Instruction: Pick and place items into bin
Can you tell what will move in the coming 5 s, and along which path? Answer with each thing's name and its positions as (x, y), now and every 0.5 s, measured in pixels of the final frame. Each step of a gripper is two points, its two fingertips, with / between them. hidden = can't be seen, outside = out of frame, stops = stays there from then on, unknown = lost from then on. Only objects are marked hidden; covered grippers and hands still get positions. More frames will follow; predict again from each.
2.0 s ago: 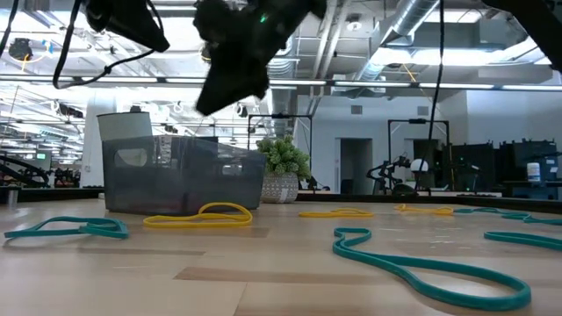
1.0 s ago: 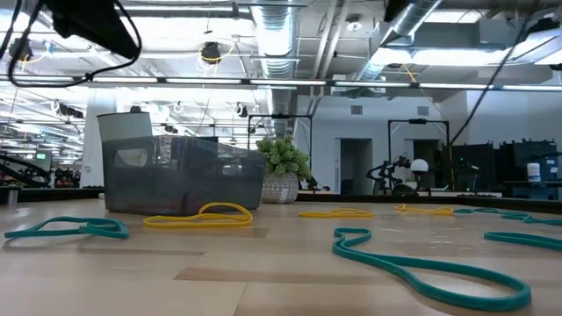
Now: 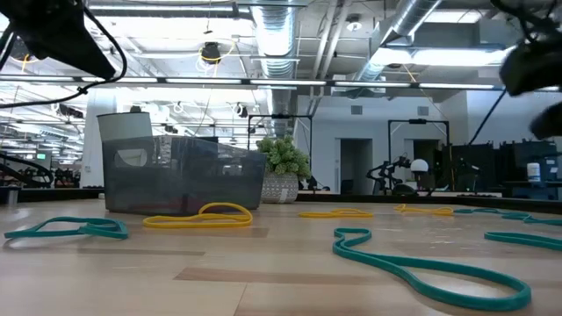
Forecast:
red rubber band: hidden hidden hidden (493, 175) (364, 137) (302, 132) (289, 114) (274, 118) (242, 138) (209, 158) (182, 176)
robot's left gripper: (112, 76)/(114, 74) (114, 75)/(115, 73) (114, 75)/(115, 73) (119, 70)/(121, 68) (159, 26)/(162, 22) (242, 23)/(243, 16) (286, 60)/(290, 53) (284, 61)/(284, 60) (248, 33)/(248, 33) (185, 76)/(185, 76) (184, 154)/(184, 154)
robot's right gripper: outside outside outside (486, 119)/(486, 119) (327, 46)/(327, 46) (293, 74)/(293, 74) (284, 58)/(284, 58) (283, 58)/(284, 59) (308, 80)/(308, 87) (329, 74)/(327, 83) (331, 77)/(330, 86)

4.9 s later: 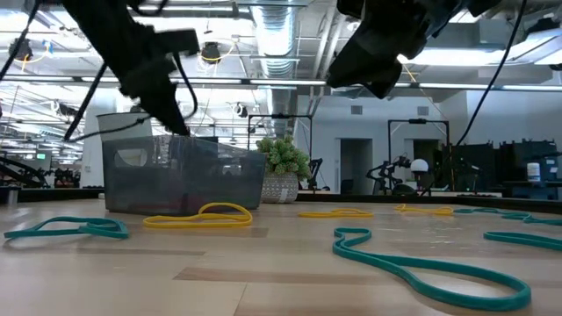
red rubber band: (183, 174) (182, 183) (181, 193) (180, 200) stops
robot's left gripper: (187, 139)/(187, 139) (185, 168)/(185, 168) (187, 169)/(187, 171) (189, 166)/(190, 169) (188, 166)/(190, 168) (196, 163)/(198, 164) (197, 162)/(199, 164) (197, 162)/(199, 164) (201, 160)/(202, 162) stops
robot's right gripper: (333, 75)/(331, 84) (331, 105)/(330, 113) (412, 134)/(410, 141) outside outside outside outside outside outside outside outside

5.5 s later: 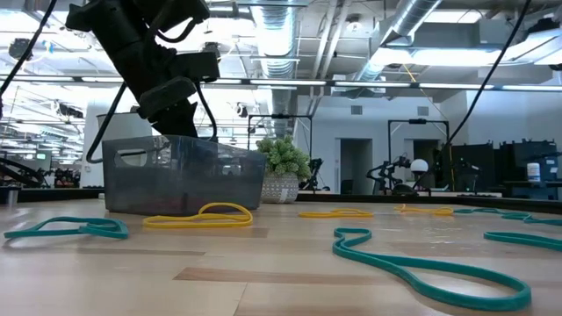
red rubber band: hidden hidden (483, 108) (320, 135) (282, 149) (280, 146) (272, 140) (261, 133) (241, 134) (187, 165) (173, 193)
robot's left gripper: (201, 160)/(203, 161) (203, 157)/(205, 159) (206, 151)/(209, 154) (260, 112)/(263, 110) (273, 100)/(276, 96) (271, 102)/(275, 98) (273, 100)/(273, 100) (265, 102)/(265, 102) (222, 76)/(222, 76) (170, 128)/(170, 128) (184, 183)/(184, 183)
robot's right gripper: outside outside (498, 80)/(498, 80) (319, 126)/(319, 126) (284, 121)/(284, 121) (280, 115)/(280, 115) (280, 115)/(280, 115) (284, 120)/(287, 122) (319, 151)/(322, 152) (320, 145)/(323, 147) (317, 143)/(320, 145)

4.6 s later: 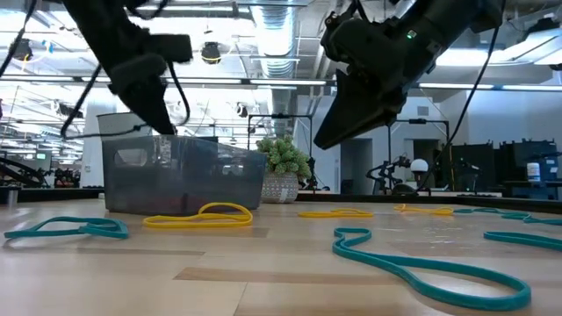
red rubber band: (176, 171) (172, 198) (176, 202) stops
yellow rubber band: (201, 217) (201, 217) (201, 217) (201, 217) (201, 217) (201, 217) (200, 218) (199, 218) (199, 217) (194, 202) (216, 142)
robot's left gripper: (173, 141)/(173, 141) (192, 182)/(192, 182) (204, 170)/(203, 171) (206, 163)/(203, 168) (225, 110)/(223, 114) (190, 73)/(188, 76) (168, 71)/(169, 68) (168, 78)/(169, 75) stops
robot's right gripper: (318, 144)/(321, 146) (317, 143)/(320, 145) (316, 142)/(319, 144) (326, 153)/(329, 156) (320, 149)/(323, 152) (310, 176)/(313, 178) (252, 139)/(256, 144) (216, 197)/(222, 198) (232, 218)/(238, 218) (219, 181)/(219, 181) (201, 78)/(201, 78)

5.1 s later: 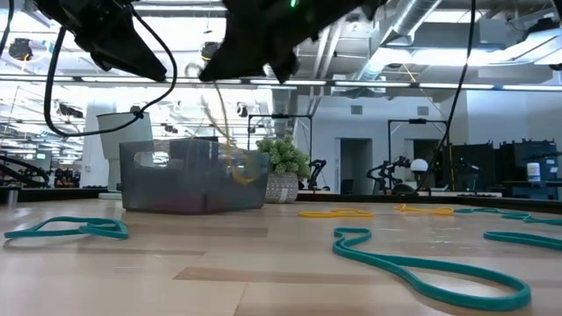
yellow rubber band: (222, 128) (214, 110) (208, 110) (212, 144) (182, 119) (193, 158) (190, 179) (180, 199) stops
robot's left gripper: (165, 78)/(166, 74) (165, 79)/(165, 75) (163, 82)/(163, 78) (163, 82)/(163, 78) (162, 82)/(162, 78) (157, 79)/(156, 74) (158, 78)/(158, 73) (149, 82)/(147, 74) outside outside outside
robot's right gripper: (204, 81)/(204, 81) (210, 81)/(210, 81) (198, 70)/(198, 70) (182, 95)/(182, 95) (179, 67)/(179, 68) (182, 110)/(182, 110) (205, 138)/(209, 142) (204, 100)/(208, 105) (244, 82)/(247, 88) stops

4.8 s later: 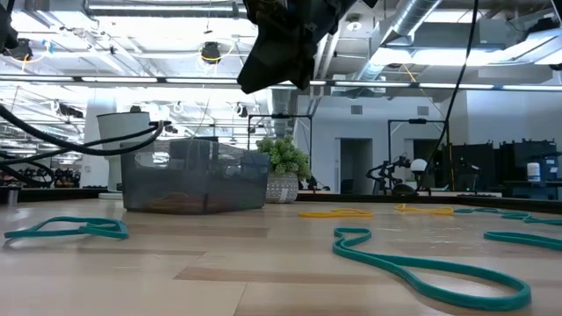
yellow rubber band: hidden hidden hidden hidden (48, 75) (119, 114) (190, 153) (201, 176) (197, 196) stops
robot's left gripper: outside outside outside outside outside (202, 39)/(202, 39) (209, 115)/(209, 115) (202, 138)/(202, 139) (228, 95)/(228, 95) (183, 39)/(183, 38) (171, 47)/(171, 43)
robot's right gripper: (243, 83)/(246, 90) (243, 84)/(246, 90) (243, 84)/(246, 90) (247, 77)/(250, 84) (292, 35)/(292, 44) outside/(324, 7) (346, 25)/(345, 33) (346, 25)/(345, 33) (394, 53)/(391, 58) (430, 50)/(428, 52) (423, 83)/(422, 87)

